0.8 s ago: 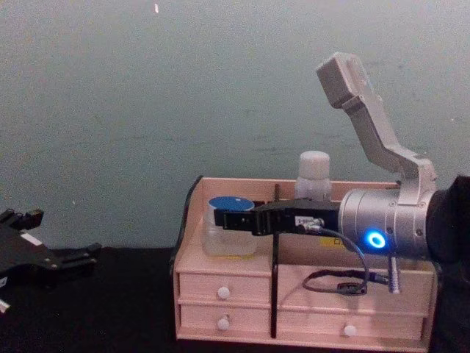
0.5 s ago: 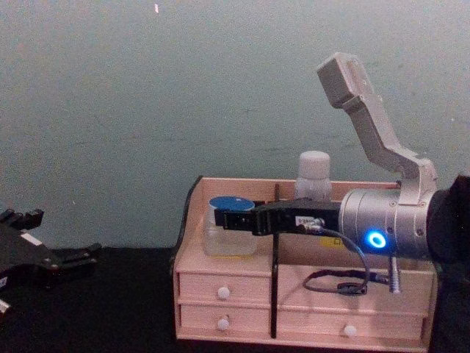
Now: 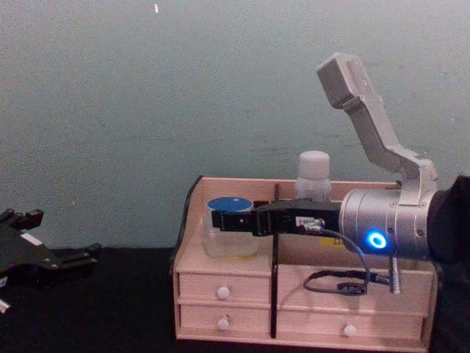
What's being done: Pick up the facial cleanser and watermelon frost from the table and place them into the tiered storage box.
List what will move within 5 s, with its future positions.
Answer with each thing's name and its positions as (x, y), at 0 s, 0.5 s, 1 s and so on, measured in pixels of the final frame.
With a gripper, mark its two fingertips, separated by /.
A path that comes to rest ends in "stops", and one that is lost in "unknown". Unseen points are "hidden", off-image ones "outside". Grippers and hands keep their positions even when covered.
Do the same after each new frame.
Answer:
robot's right gripper: (218, 220)/(256, 209) (215, 218)/(260, 205) (227, 181)/(274, 171) (277, 207)/(324, 195) (419, 186)/outside outside outside outside stops

